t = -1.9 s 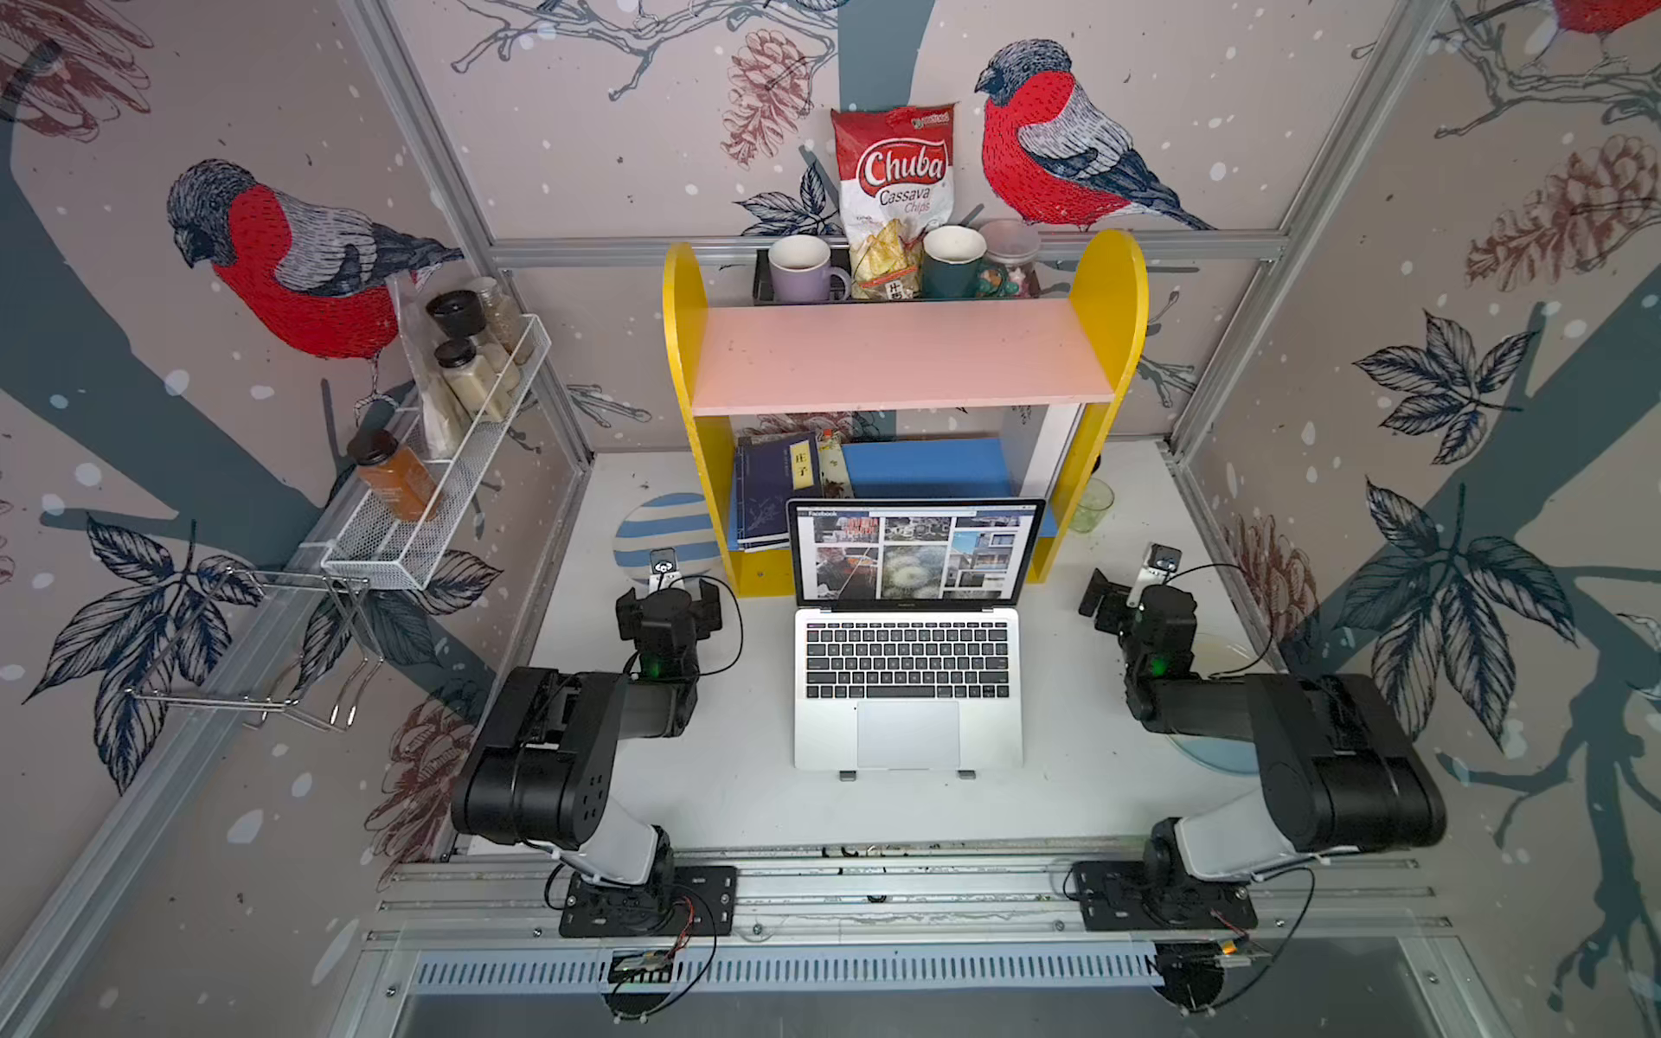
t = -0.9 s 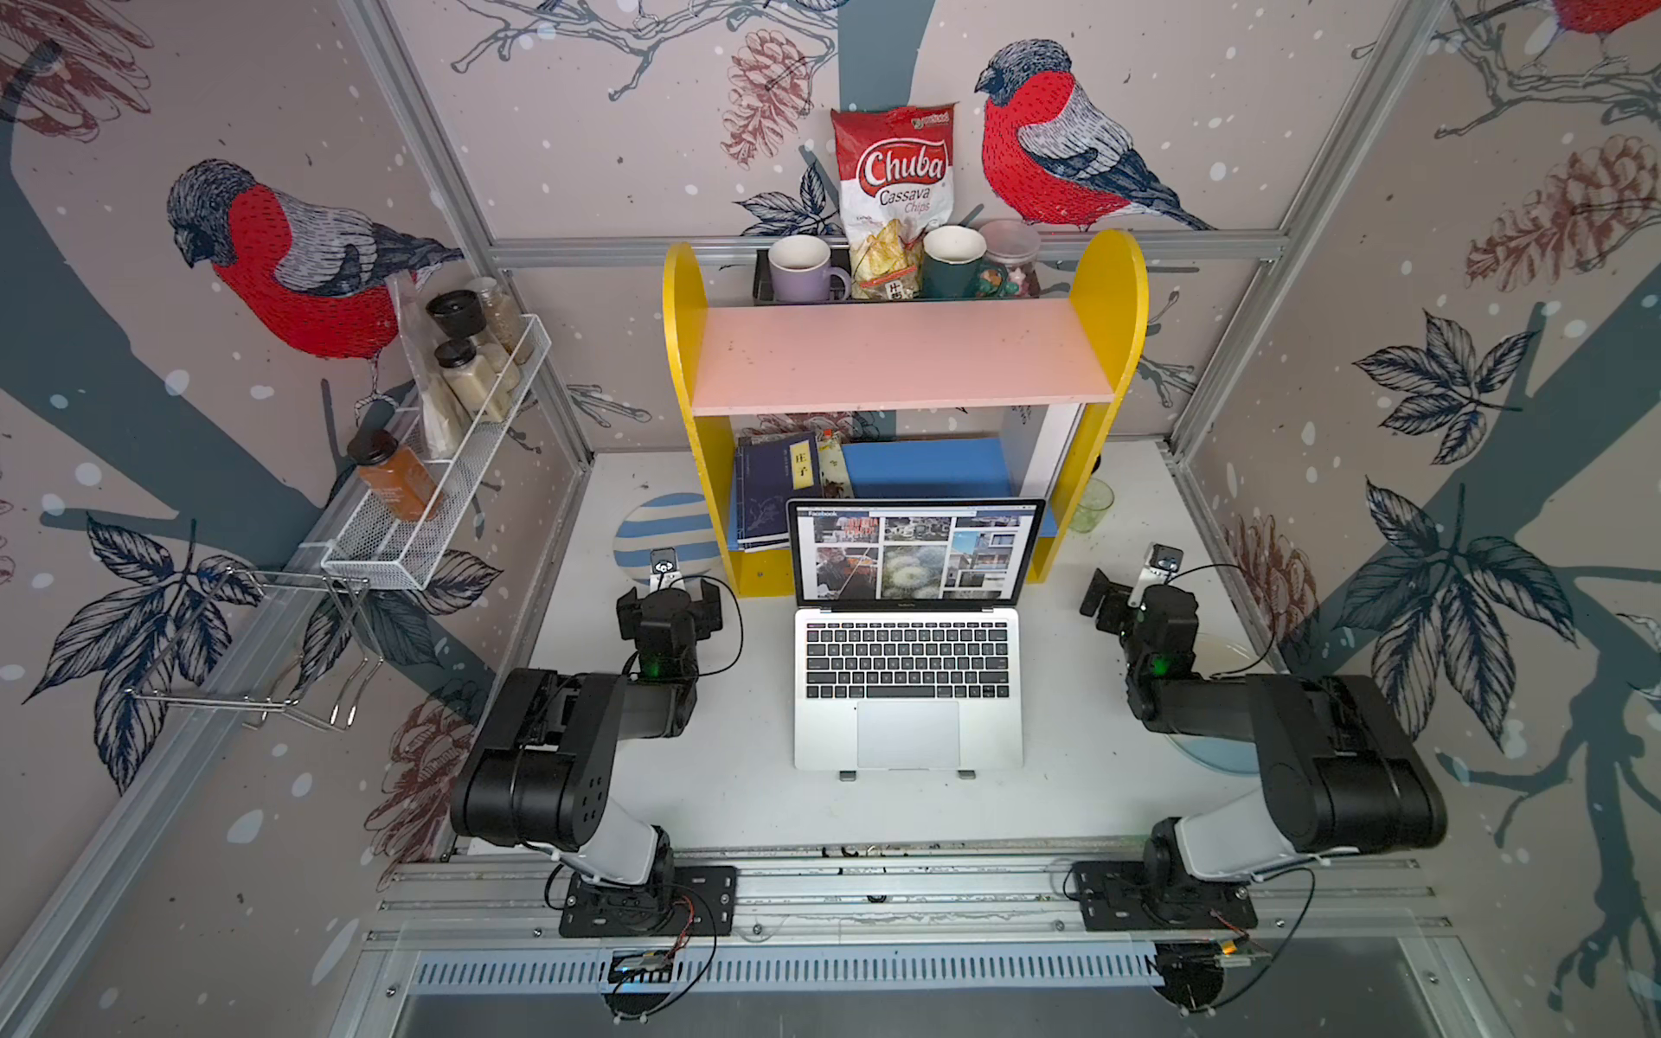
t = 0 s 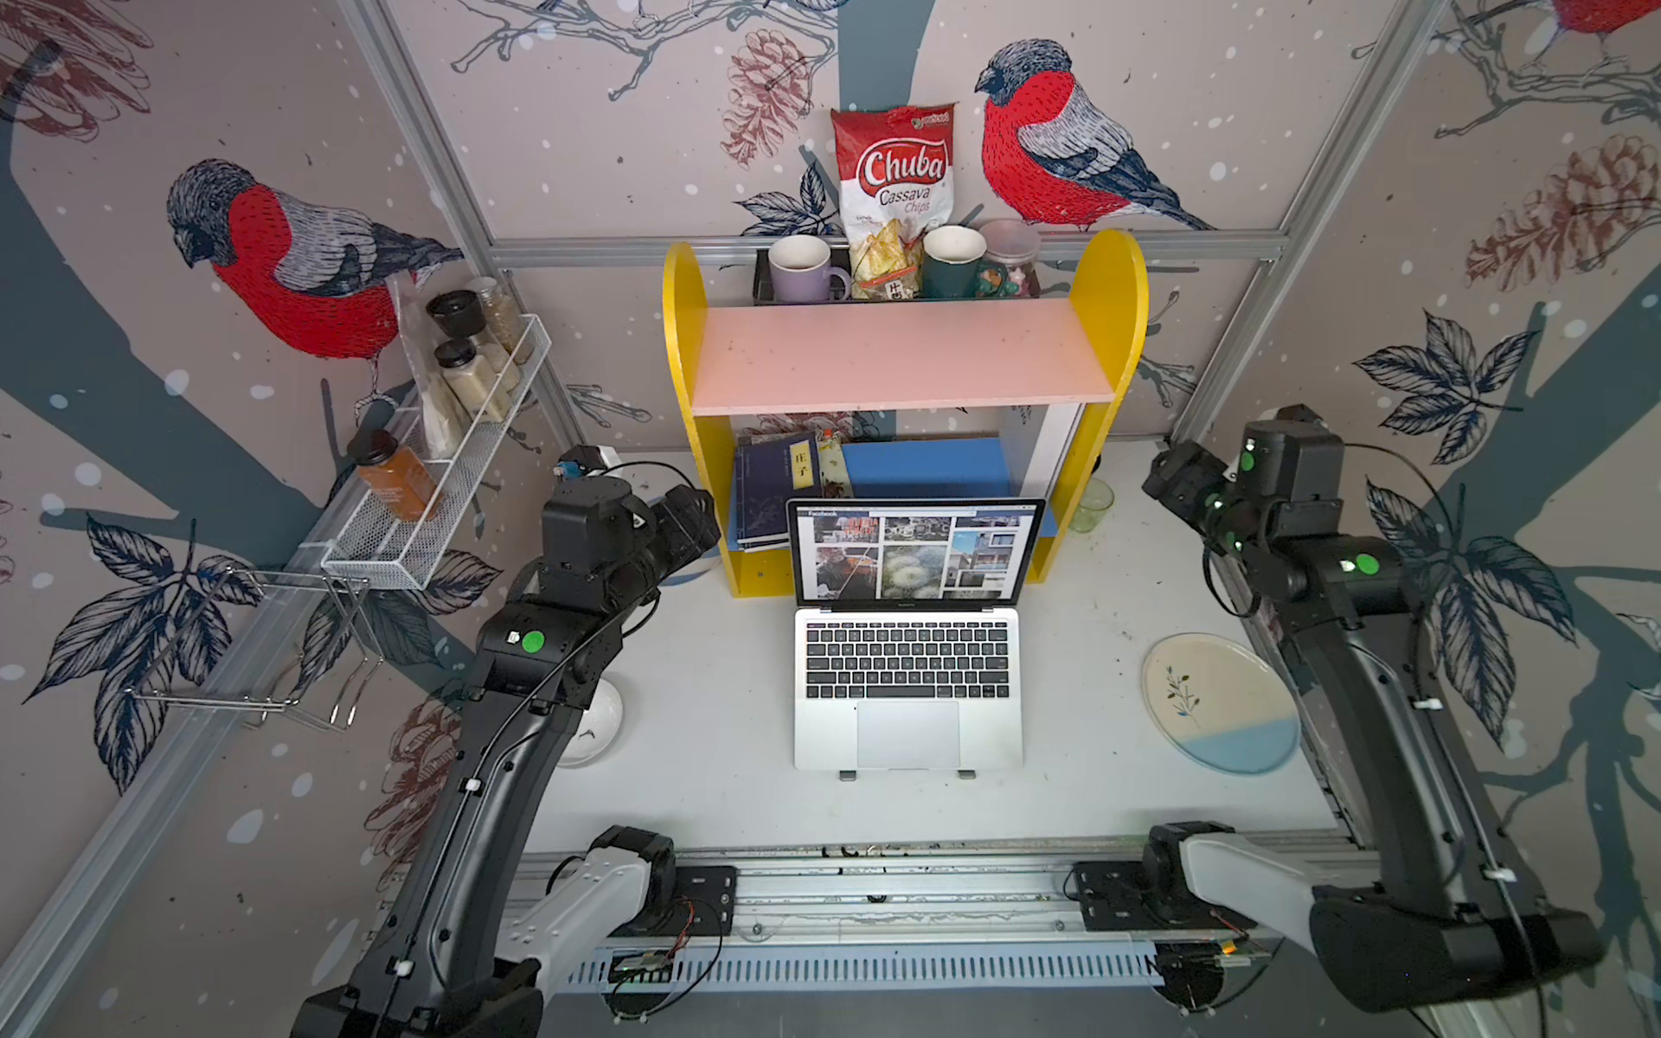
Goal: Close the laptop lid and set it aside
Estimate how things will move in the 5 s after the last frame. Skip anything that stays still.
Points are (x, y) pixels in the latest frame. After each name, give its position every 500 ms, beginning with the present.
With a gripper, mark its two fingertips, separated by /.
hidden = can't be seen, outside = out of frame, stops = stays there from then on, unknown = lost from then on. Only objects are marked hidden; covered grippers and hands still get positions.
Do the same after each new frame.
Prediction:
silver laptop: (911, 631) (911, 631) (911, 631) (911, 631) (911, 632) (911, 637) (911, 641) (911, 648) (911, 660) (909, 681) (908, 685)
robot's left gripper: (659, 527)/(709, 496) (703, 559)/(754, 529) (693, 581)/(744, 552) (692, 593)/(744, 563) (695, 596)/(748, 564) (695, 600)/(747, 568) (694, 600)/(747, 568) (691, 603)/(743, 571) stops
robot's right gripper: (1154, 459)/(1207, 498) (1001, 458)/(1060, 465) (925, 454)/(947, 451) (926, 455)/(932, 454) (921, 477)/(925, 477) (919, 487)/(924, 486) (917, 497)/(922, 497) (912, 510)/(917, 510) (906, 533)/(911, 532) (916, 580)/(920, 580) (915, 616)/(920, 615)

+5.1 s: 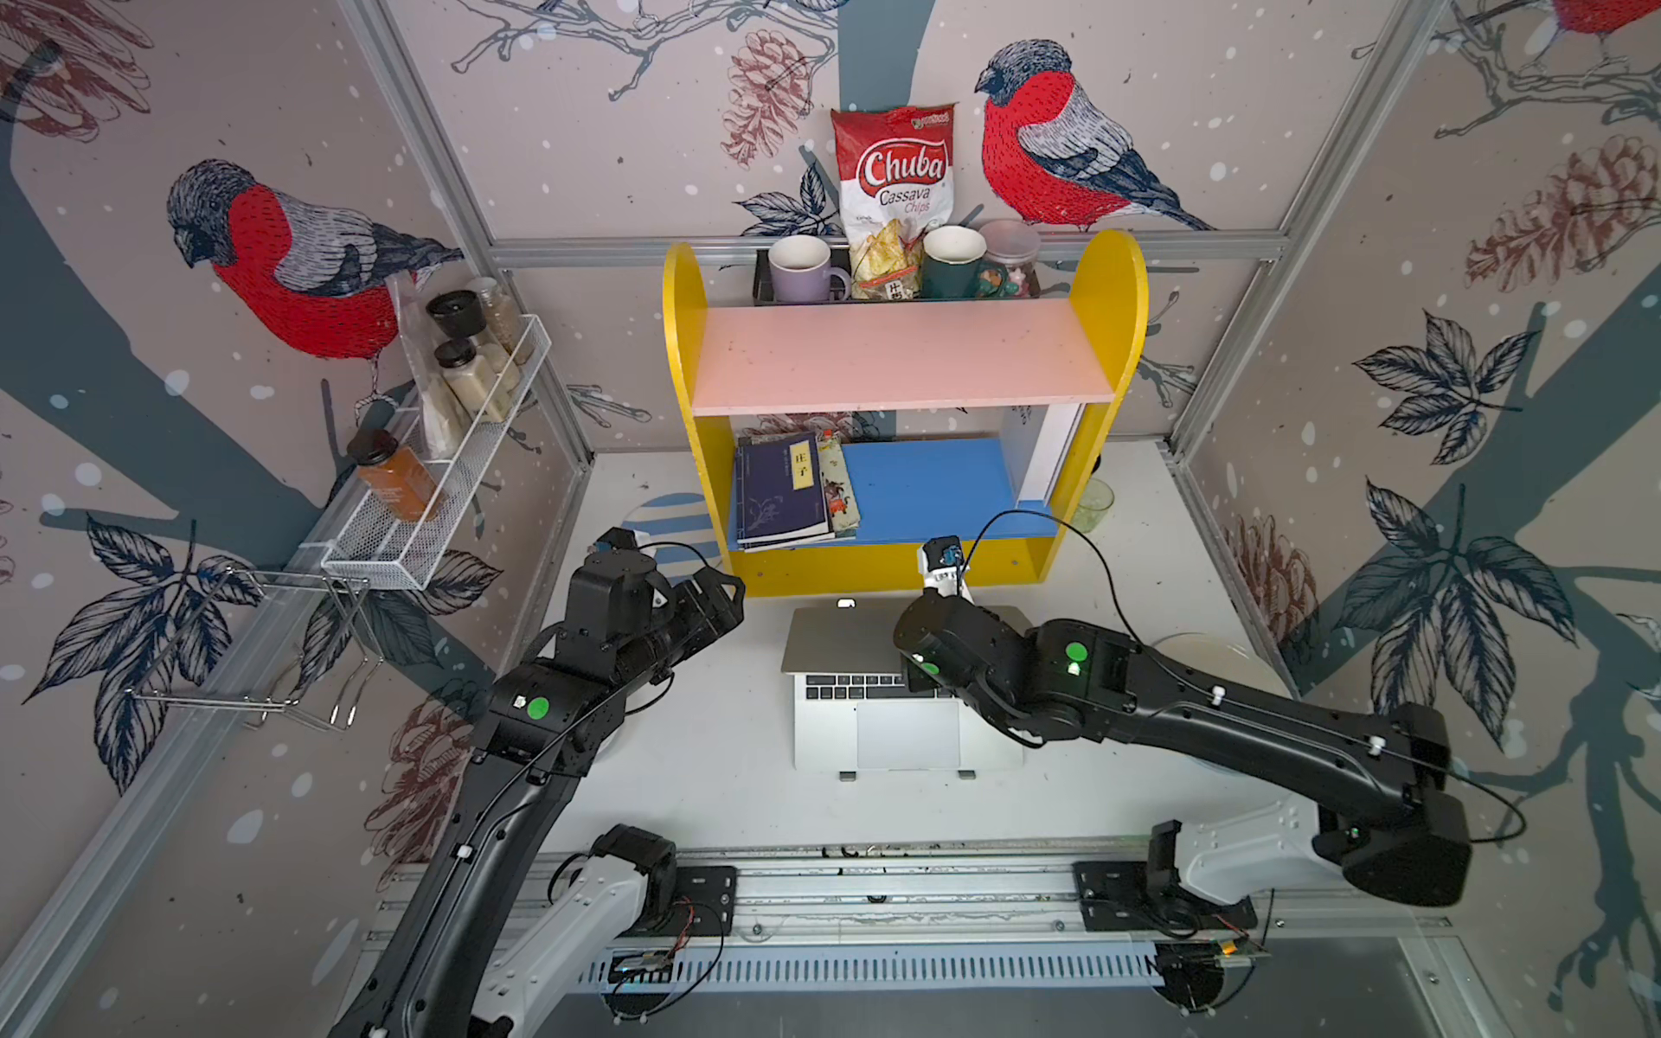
robot's left gripper: (689, 617)/(740, 583) (691, 629)/(742, 595) (690, 638)/(747, 599) (695, 647)/(750, 610) (696, 651)/(751, 614) (700, 662)/(754, 627) (713, 681)/(764, 650) (721, 699)/(769, 668) (749, 725)/(800, 701) (759, 722)/(806, 703) (778, 699)/(822, 702)
robot's right gripper: (914, 625)/(918, 624) (912, 657)/(916, 657) (904, 672)/(918, 670) (884, 691)/(937, 681) (880, 705)/(937, 694) (880, 714)/(937, 703) (876, 721)/(934, 710) (877, 727)/(934, 716) (884, 717)/(945, 707) (1023, 682)/(1079, 692) (1022, 696)/(1072, 707)

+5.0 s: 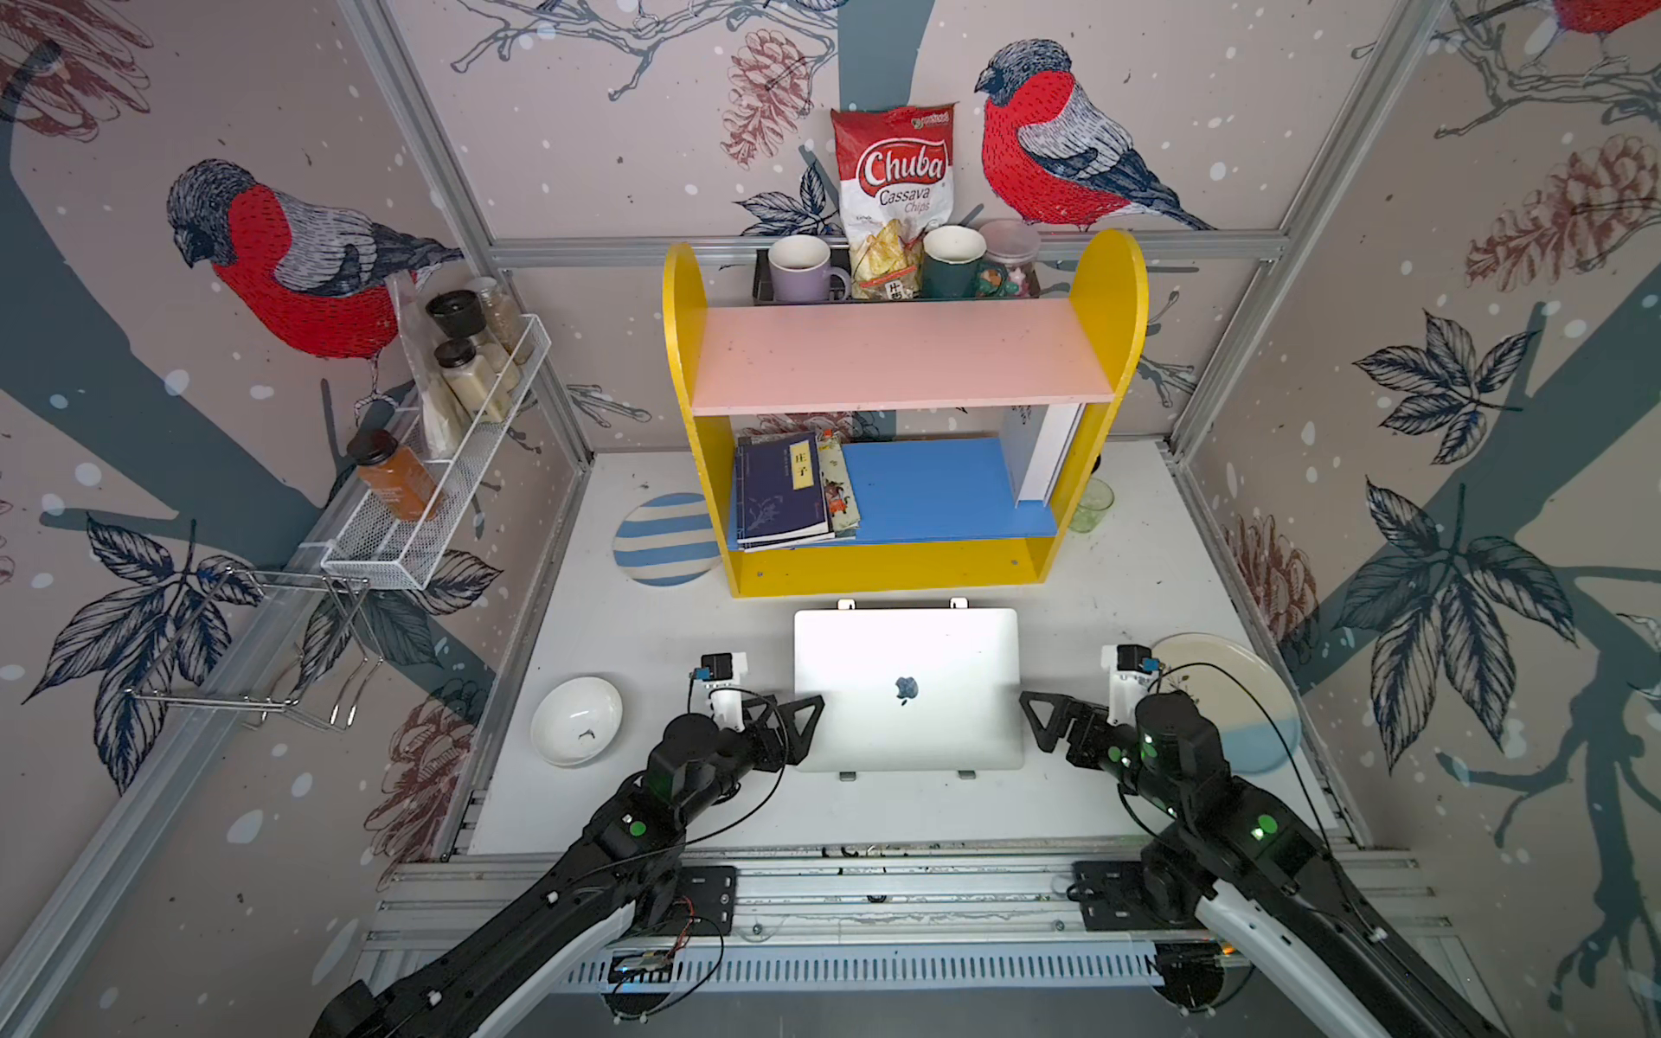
silver laptop: (908, 690) (908, 690) (908, 690) (908, 690) (908, 690) (909, 690) (912, 691) (917, 691) (921, 680) (923, 663) (935, 630)
robot's left gripper: (777, 700)/(821, 701) (787, 688)/(832, 701) (790, 691)/(829, 703) (785, 685)/(825, 693) (807, 663)/(839, 663) (828, 660)/(846, 656) (835, 654)/(850, 651) (841, 647)/(848, 646) (844, 640)/(848, 639) (841, 618)/(846, 617) (851, 585)/(854, 581)
robot's right gripper: (1022, 698)/(1072, 709) (1029, 682)/(1053, 694) (1024, 678)/(1045, 689) (1011, 653)/(1033, 665) (1003, 635)/(1020, 646) (993, 638)/(1005, 646) (988, 636)/(995, 643) (991, 626)/(995, 630) (992, 612)/(1000, 615) (997, 589)/(1004, 592) (1018, 544)/(1023, 549)

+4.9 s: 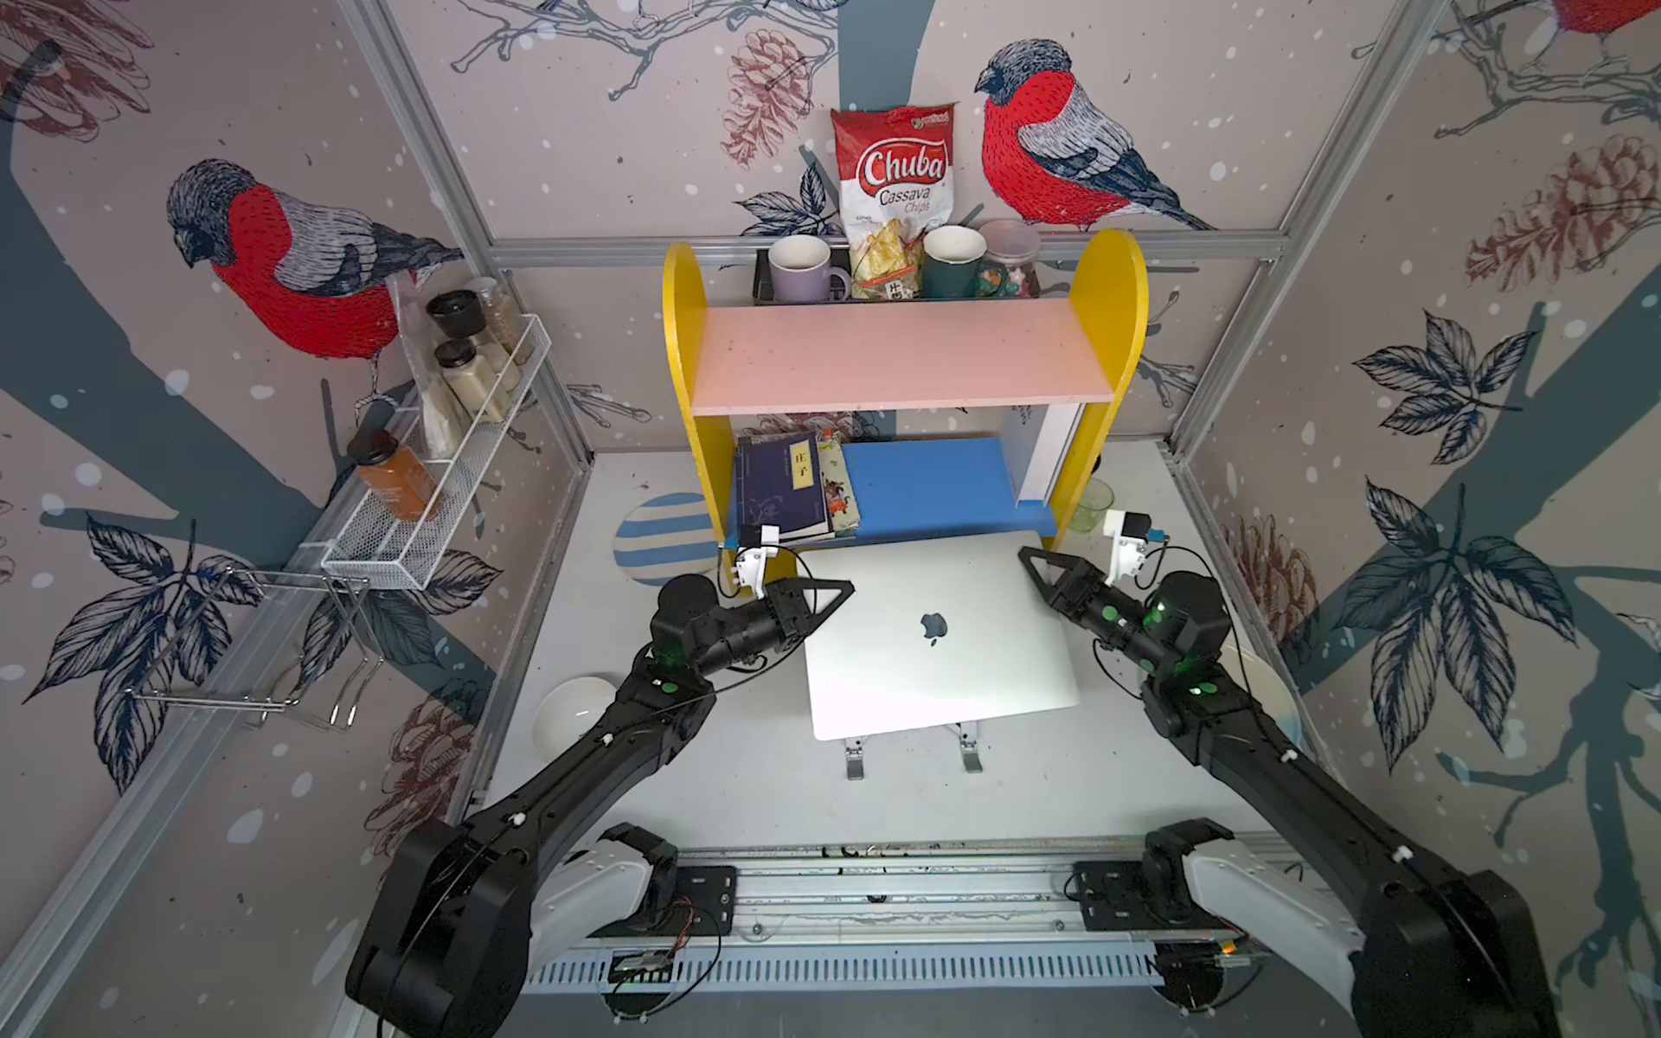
silver laptop: (934, 636) (939, 594) (950, 529) (963, 472) (958, 472) (947, 454) stops
robot's left gripper: (851, 592)/(854, 589) (848, 544)/(850, 540) (850, 473)/(851, 468) (860, 428)/(861, 420) (843, 420)/(843, 411) stops
robot's right gripper: (1014, 554)/(1020, 558) (1035, 503)/(1036, 509) (1063, 419)/(1062, 425) (1079, 369)/(1077, 383) (1048, 408)/(1034, 427) (1120, 439)/(1109, 467) (1099, 507)/(1097, 541) (1053, 496)/(1054, 527) (1035, 487)/(1035, 510) (1024, 488)/(1024, 505) (1015, 483)/(1015, 496)

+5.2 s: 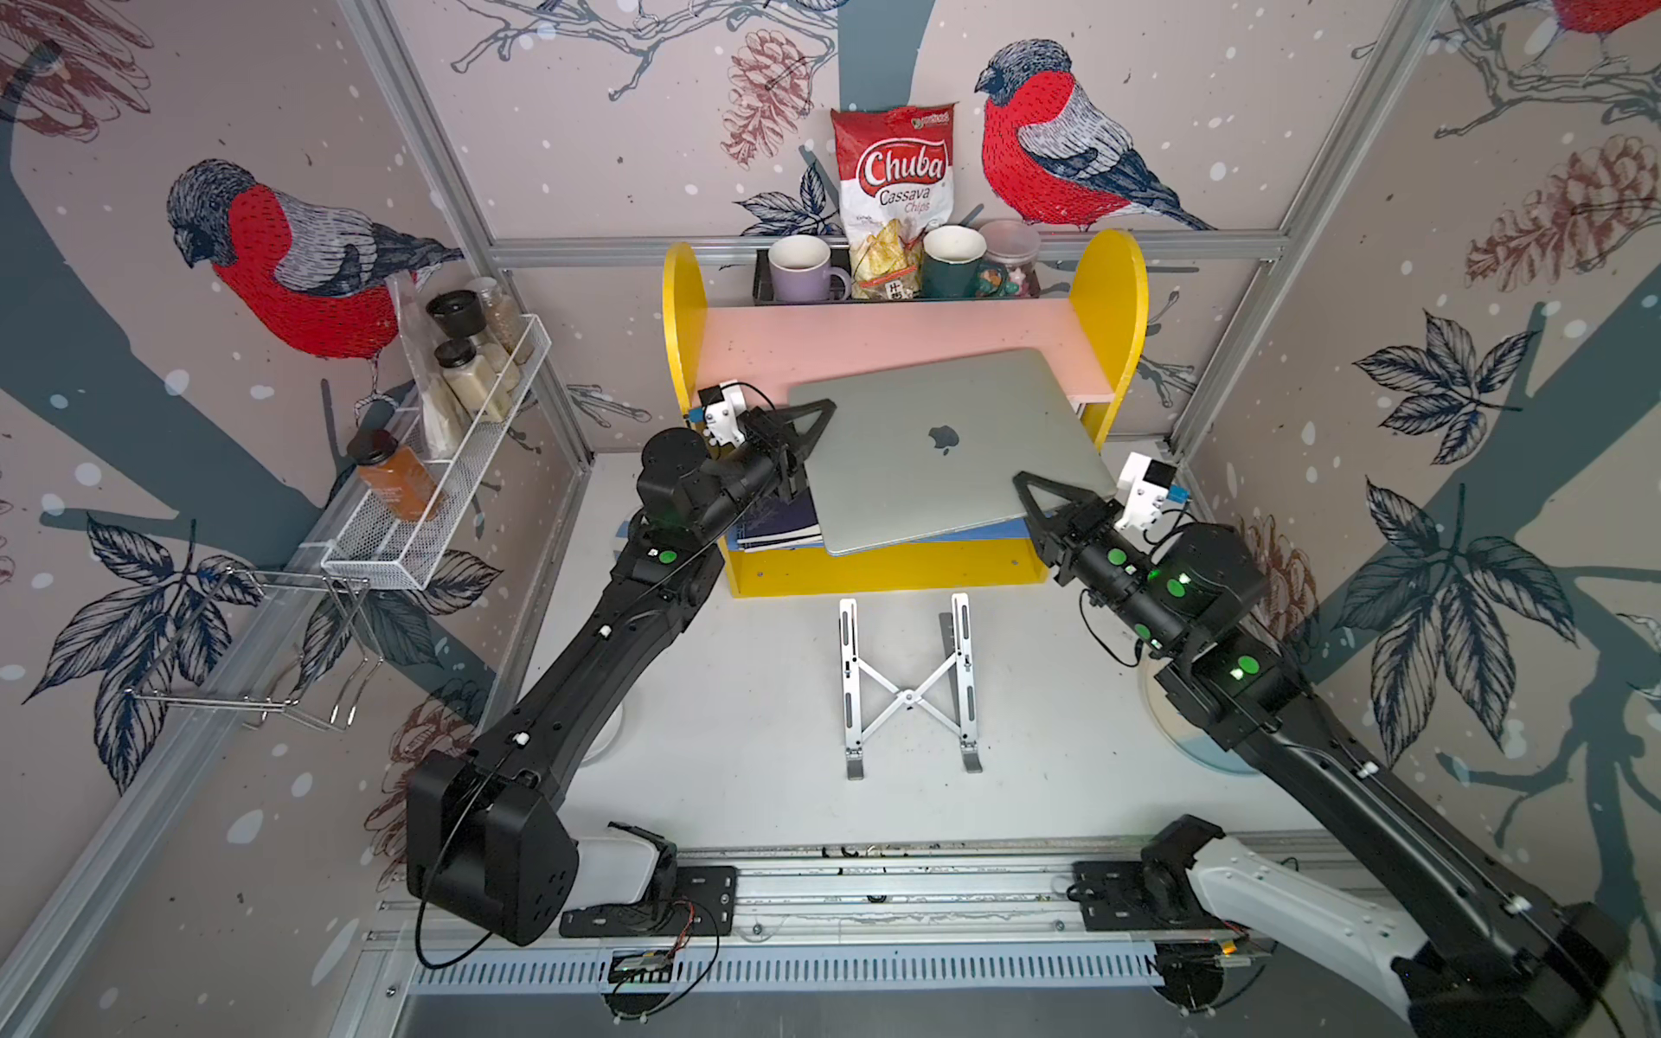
silver laptop: (947, 449) (950, 444) (952, 452) (952, 442) (945, 432) (924, 426) (922, 410) (915, 395) (907, 378) (919, 362) (916, 363)
robot's left gripper: (832, 412)/(832, 404) (833, 417)/(831, 395) (825, 433)/(822, 385) (791, 471)/(798, 422) (745, 509)/(758, 466) (727, 548)/(745, 508) (725, 553)/(742, 514) (722, 564)/(740, 525) (718, 580)/(734, 544) (716, 592)/(733, 556) (717, 595)/(733, 558)
robot's right gripper: (1017, 478)/(1016, 487) (1024, 469)/(1023, 476) (1031, 475)/(1030, 481) (1032, 456)/(1031, 463) (1024, 443)/(1023, 451) (1009, 436)/(1008, 444) (997, 417)/(996, 425) (985, 409)/(984, 417) (972, 392)/(972, 400) (984, 376)/(983, 384) (978, 378)/(975, 396)

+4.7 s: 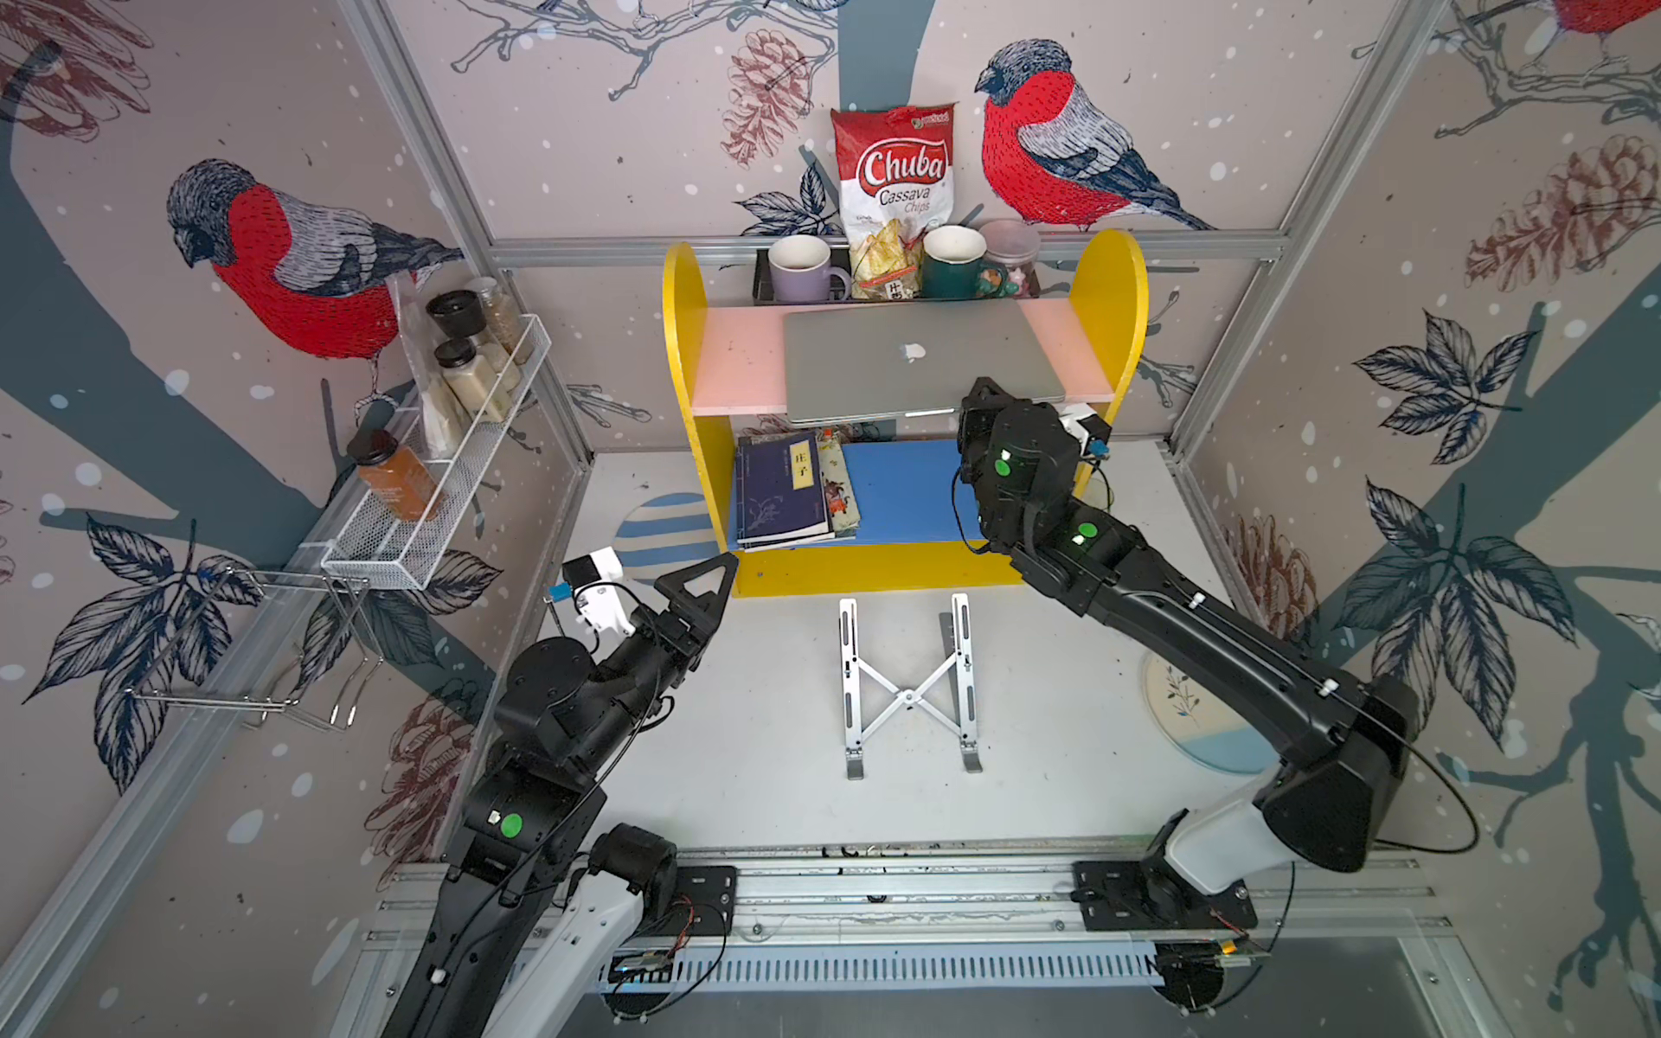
robot's left gripper: (717, 594)/(734, 557) (718, 596)/(733, 560) (719, 599)/(735, 562) (720, 600)/(737, 563) (711, 606)/(737, 570) (707, 609)/(739, 574) (749, 564)/(752, 563) (832, 518)/(835, 518) (855, 489)/(859, 488) (839, 462)/(843, 461) (829, 440)/(832, 438)
robot's right gripper: (981, 380)/(980, 388) (983, 361)/(974, 397) (990, 357)/(973, 424) (991, 389)/(980, 456) (1030, 428)/(1018, 493) (1043, 416)/(1043, 479) (1100, 424)/(1102, 429) (1006, 443)/(1011, 444) (1002, 446)/(1006, 447) (993, 424)/(998, 426) (982, 419)/(986, 421)

